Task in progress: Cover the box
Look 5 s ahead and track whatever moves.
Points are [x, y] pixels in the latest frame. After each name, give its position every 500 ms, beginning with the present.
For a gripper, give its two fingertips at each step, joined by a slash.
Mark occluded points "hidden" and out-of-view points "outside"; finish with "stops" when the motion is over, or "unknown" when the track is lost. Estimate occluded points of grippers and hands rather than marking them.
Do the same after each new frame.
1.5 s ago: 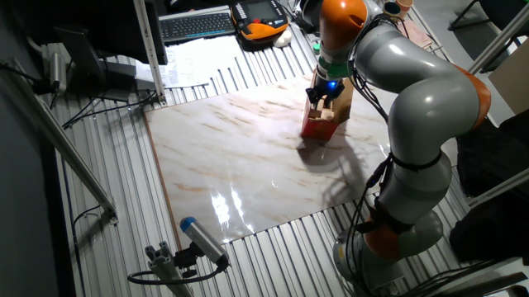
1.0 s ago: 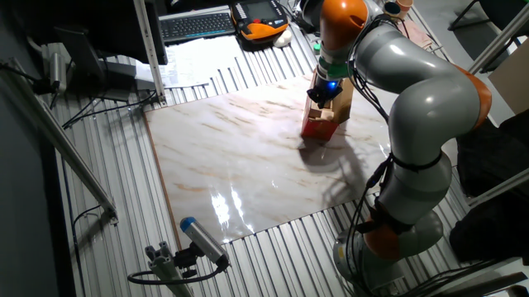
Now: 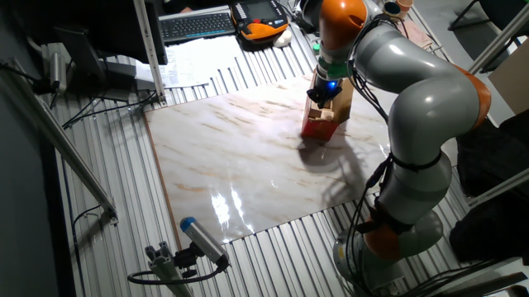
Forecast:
gripper: [318, 107]/[318, 107] [318, 107]/[318, 107] [318, 107]/[318, 107] [318, 107]/[318, 107] [319, 104]/[319, 104] [320, 101]/[320, 101] [321, 98]/[321, 98] [323, 96]/[323, 96] [323, 96]/[323, 96] [322, 98]/[322, 98] [320, 116]/[320, 116]

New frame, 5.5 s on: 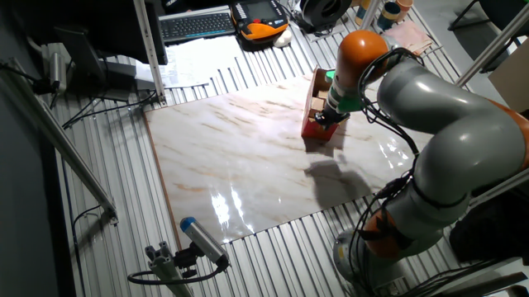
gripper: [324, 127]/[324, 127] [323, 124]/[323, 124] [324, 114]/[324, 114] [323, 111]/[323, 111] [321, 113]/[321, 113] [321, 116]/[321, 116] [321, 112]/[321, 112] [326, 107]/[326, 107] [328, 104]/[328, 104] stops

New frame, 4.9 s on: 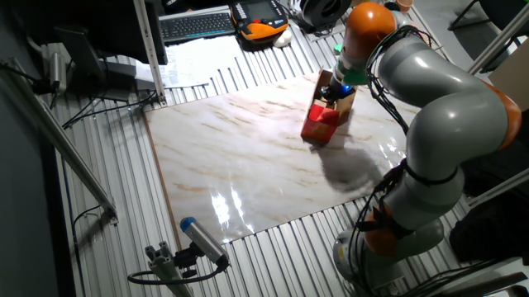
gripper: [328, 103]/[328, 103] [336, 87]/[336, 87] [341, 74]/[341, 74] [336, 69]/[336, 69] [337, 69]/[337, 69] [335, 63]/[335, 63] [331, 65]/[331, 65] [330, 74]/[330, 74] [327, 81]/[327, 81] stops

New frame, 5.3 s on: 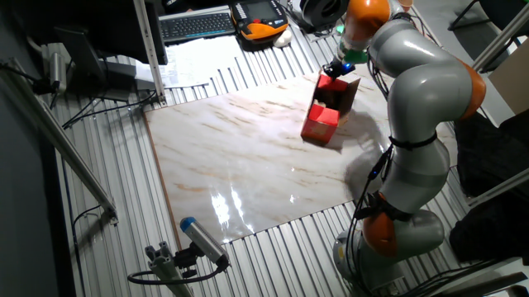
gripper: [330, 80]/[330, 80] [337, 79]/[337, 79] [337, 81]/[337, 81] [334, 86]/[334, 86] [332, 86]/[332, 86] [333, 84]/[333, 84] [340, 82]/[340, 82] [347, 81]/[347, 81] [355, 80]/[355, 80] [359, 85]/[359, 85] [358, 88]/[358, 88]

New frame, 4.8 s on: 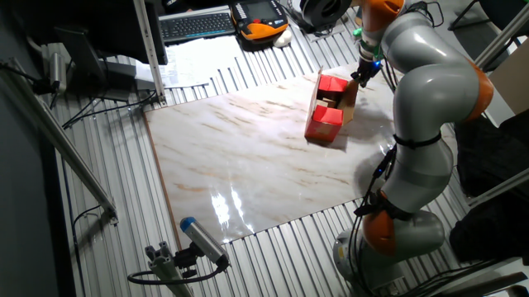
gripper: [359, 87]/[359, 87] [355, 86]/[355, 86] [347, 84]/[347, 84] [338, 91]/[338, 91] [334, 97]/[334, 97] [335, 100]/[335, 100] [334, 102]/[334, 102] [334, 103]/[334, 103] [333, 98]/[333, 98] [330, 95]/[330, 95] [326, 88]/[326, 88]

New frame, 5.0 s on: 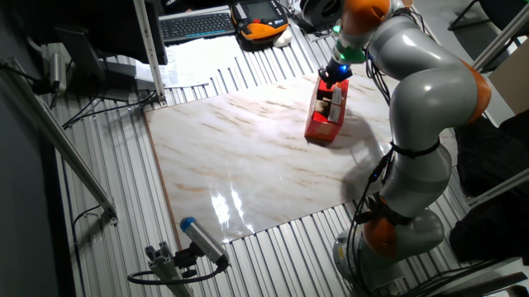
gripper: [327, 89]/[327, 89] [323, 83]/[323, 83] [318, 81]/[318, 81] [313, 82]/[313, 82] [312, 85]/[312, 85] [318, 89]/[318, 89] [324, 92]/[324, 92] stops

